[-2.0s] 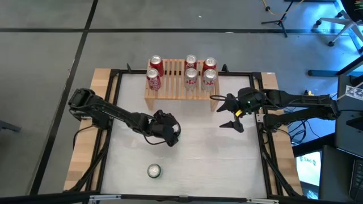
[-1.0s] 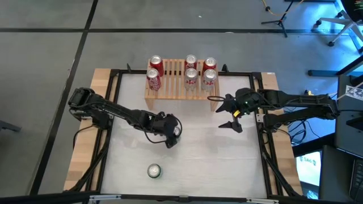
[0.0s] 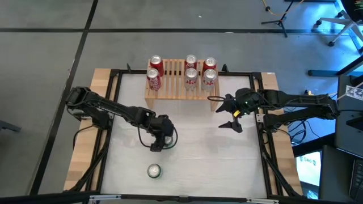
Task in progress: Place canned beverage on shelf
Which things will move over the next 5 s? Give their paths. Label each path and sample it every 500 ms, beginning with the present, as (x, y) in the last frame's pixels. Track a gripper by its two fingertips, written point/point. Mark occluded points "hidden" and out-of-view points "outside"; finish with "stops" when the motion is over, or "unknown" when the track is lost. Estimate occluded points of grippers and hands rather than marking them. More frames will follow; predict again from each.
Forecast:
robot's left gripper: (168, 134)/(166, 144) (167, 134)/(163, 145) (169, 134)/(165, 145) (168, 131)/(164, 143) (169, 129)/(166, 142) (169, 129)/(166, 142) (175, 127)/(172, 141) (176, 128)/(173, 143) (174, 128)/(177, 140) (162, 128)/(171, 135) (161, 130)/(172, 133)

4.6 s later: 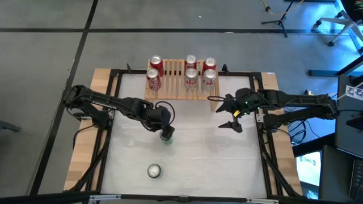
robot's left gripper: (161, 128)/(171, 134) (161, 129)/(173, 132) (161, 132)/(173, 136) (161, 131)/(173, 135) (161, 132)/(172, 137) (162, 133)/(171, 138) (166, 133)/(170, 143) (170, 134)/(168, 145) (169, 138)/(163, 148) stops
robot's right gripper: (218, 127)/(216, 113) (218, 127)/(216, 113) (218, 127)/(216, 113) (218, 127)/(216, 113) (218, 127)/(216, 113) (218, 127)/(216, 113) (218, 127)/(216, 113) (218, 127)/(216, 113) (216, 125)/(213, 111) (211, 124)/(208, 110) (207, 130)/(203, 116)

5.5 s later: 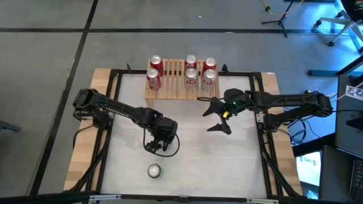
robot's left gripper: (167, 137)/(161, 147) (167, 136)/(161, 147) (168, 131)/(162, 145) (170, 130)/(167, 144) (170, 132)/(168, 147) (160, 130)/(164, 144) (160, 129)/(168, 141) (162, 131)/(169, 142) (163, 133)/(170, 144) (164, 133)/(169, 143) (167, 137)/(167, 148)
robot's right gripper: (207, 130)/(203, 116) (207, 130)/(203, 116) (209, 128)/(205, 114) (212, 124)/(209, 109) stops

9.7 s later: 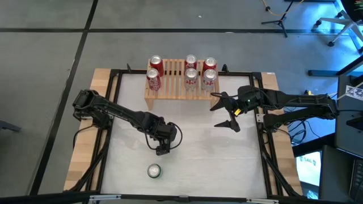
green soda can: (167, 138) (167, 138) (168, 138) (169, 138) (172, 130) (178, 118) (177, 106) (176, 95) (174, 85) (174, 79) (175, 74)
robot's left gripper: (166, 134)/(167, 147) (166, 134)/(167, 147) (166, 135)/(167, 146) (167, 135)/(168, 146) (171, 127)/(173, 138) (174, 110)/(177, 120) (174, 94)/(177, 103) (173, 83)/(177, 91) (170, 77)/(174, 85) (169, 71)/(173, 79) (169, 65)/(173, 73)

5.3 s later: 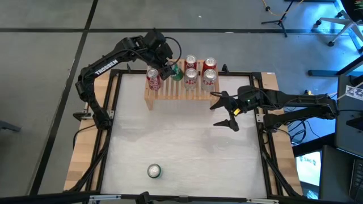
green soda can: (175, 71) (175, 77) (175, 81) (175, 81) (173, 80) stops
robot's left gripper: (170, 64)/(175, 72) (169, 69)/(173, 77) (172, 75)/(175, 84) (170, 74)/(174, 83) (168, 71)/(172, 80) (167, 73)/(172, 81) (167, 73)/(172, 82) (167, 71)/(172, 80) stops

